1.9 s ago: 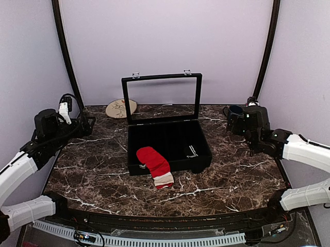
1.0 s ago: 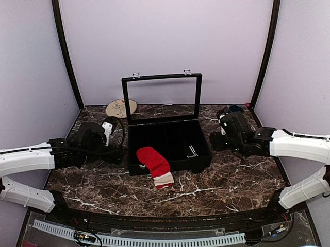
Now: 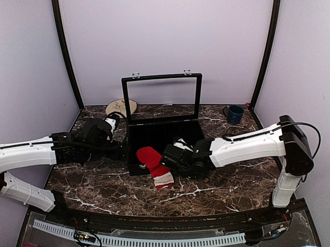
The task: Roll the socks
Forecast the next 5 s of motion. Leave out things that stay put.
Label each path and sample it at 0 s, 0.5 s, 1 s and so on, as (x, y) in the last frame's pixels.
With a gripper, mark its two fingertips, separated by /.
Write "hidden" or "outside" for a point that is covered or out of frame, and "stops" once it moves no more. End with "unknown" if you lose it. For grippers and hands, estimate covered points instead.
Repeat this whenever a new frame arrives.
black sock with white stripes: hidden hidden hidden hidden hidden (194, 163) (190, 195) (188, 200) (188, 197) stops
robot's left gripper: (111, 141)/(131, 146) (108, 140)/(128, 145) (108, 139)/(128, 145) (109, 139)/(129, 144) (110, 139)/(130, 144) (112, 140)/(132, 146) (121, 145)/(138, 153) (134, 162)/(150, 175) (145, 168)/(159, 184) (159, 174)/(173, 191) (166, 177)/(180, 194)
robot's right gripper: (182, 164)/(195, 157) (185, 164)/(196, 157) (189, 161)/(196, 156) (194, 158)/(194, 158) (195, 155)/(195, 155) (198, 156)/(198, 156) (190, 187)/(190, 187) (195, 197)/(195, 197) (191, 182)/(199, 178) (196, 169)/(204, 165) (196, 167)/(203, 163)

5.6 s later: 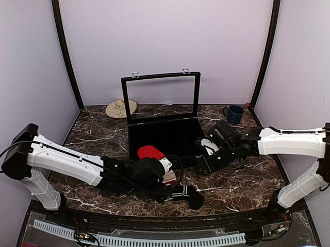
red and cream sock: (157, 164) (157, 164) (157, 164) (156, 164) (146, 162) (134, 160) (122, 158) (111, 175) (115, 190) (117, 187) (117, 187)
robot's left gripper: (158, 174)/(173, 190) (139, 167)/(158, 179) (134, 166)/(153, 177) (128, 166)/(147, 176) (116, 157)/(136, 163) (95, 148)/(117, 149) (73, 140)/(94, 134) (65, 140)/(85, 133) (65, 143)/(85, 137) (71, 145)/(92, 140) (90, 140)/(113, 139)
robot's right gripper: (195, 172)/(205, 168) (173, 172)/(182, 168) (166, 176)/(175, 172) (168, 177)/(169, 177) (156, 172)/(156, 172) (130, 149)/(131, 149) (118, 157)/(118, 156) (106, 166)/(106, 166) (112, 185)/(115, 183) (122, 180)/(132, 172) (134, 163)/(145, 155)

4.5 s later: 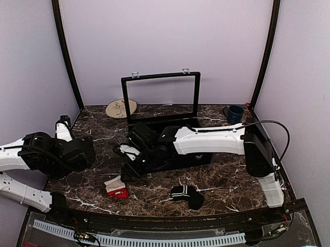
black case with glass lid: (167, 133) (167, 133) (167, 133) (167, 133) (167, 133) (167, 133) (167, 132) (164, 128) (162, 123) (160, 119) (159, 117)
robot's left gripper: (70, 145)/(92, 140) (88, 140)/(111, 139) (109, 142)/(131, 145) (118, 147)/(139, 151) (121, 150)/(141, 154) (119, 147)/(139, 150) (135, 119)/(153, 121) (146, 107)/(163, 108) (142, 102)/(158, 101) (142, 98)/(158, 97) (143, 95)/(159, 93)
robot's right gripper: (122, 181)/(131, 173) (132, 166)/(143, 158) (167, 147)/(180, 143) (178, 164)/(187, 160) (175, 169)/(183, 165) (174, 169)/(181, 165) (174, 166)/(182, 164) (178, 161)/(185, 158) (178, 150)/(185, 149) (177, 143)/(183, 142) (177, 140)/(185, 138)

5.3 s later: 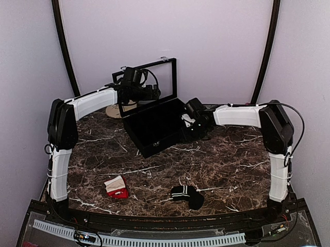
black sock with white stripes: (188, 197) (188, 197) (188, 197) (188, 197) (188, 197) (188, 197) (181, 199) (169, 199) (162, 190) (145, 185) (162, 180)
robot's left gripper: (145, 95)/(161, 94) (149, 100)/(167, 100) (145, 126)/(163, 131) (137, 148)/(156, 154) (136, 151)/(155, 157) (135, 151)/(154, 157) (133, 150)/(152, 156) (130, 148)/(149, 153) (126, 148)/(146, 153) (119, 145)/(140, 149) (133, 155)/(152, 163)
robot's right gripper: (180, 140)/(190, 138) (187, 147)/(199, 144) (186, 181)/(200, 175) (182, 212)/(196, 204) (186, 209)/(197, 203) (191, 207)/(197, 204) (189, 202)/(189, 202) (172, 192)/(172, 192) (158, 179)/(158, 179) (160, 174)/(161, 174) (193, 173)/(193, 173)

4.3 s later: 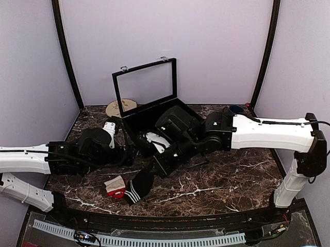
black sock with white stripes: (139, 187) (157, 182) (174, 177) (178, 175) (178, 175) hidden hidden hidden hidden hidden (175, 179)
robot's left gripper: (118, 144)/(138, 148) (130, 155)/(149, 161) (138, 158)/(157, 166) (144, 158)/(162, 167) (128, 154)/(146, 159) (121, 155)/(139, 159) (120, 155)/(139, 159) (118, 154)/(137, 158) (117, 154)/(136, 158) (118, 152)/(136, 157) (123, 153)/(141, 160)
robot's right gripper: (148, 173)/(148, 173) (190, 179)/(191, 179) (195, 166)/(197, 166) (191, 159)/(201, 153) (174, 163)/(184, 154) (161, 184)/(171, 172) (164, 188)/(173, 176) (166, 188)/(174, 177) (169, 184)/(170, 181) (168, 184)/(168, 183) (166, 188)/(167, 187)

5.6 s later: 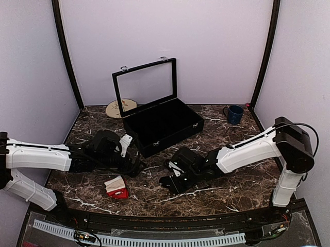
black sock with white stripes: (174, 182) (177, 181) (181, 183) (182, 185) (182, 187) (182, 189) (182, 189) (184, 190) (187, 190) (190, 191) (192, 192)
robot's left gripper: (130, 156)/(146, 166) (141, 159)/(153, 174) (155, 164)/(163, 185) (160, 175)/(159, 197) (169, 175)/(167, 191) (171, 177)/(169, 189) (171, 180)/(167, 193) (174, 179)/(171, 192) (174, 187)/(173, 190) (175, 190)/(174, 191) (175, 194)/(175, 194)
robot's right gripper: (170, 190)/(170, 190) (173, 186)/(173, 186) (176, 187)/(176, 187) (176, 188)/(176, 188) (177, 191)/(177, 191) (178, 193)/(178, 193) (179, 193)/(179, 193) (179, 194)/(179, 194) (179, 194)/(179, 195) (182, 196)/(186, 197) (191, 191)/(198, 191)

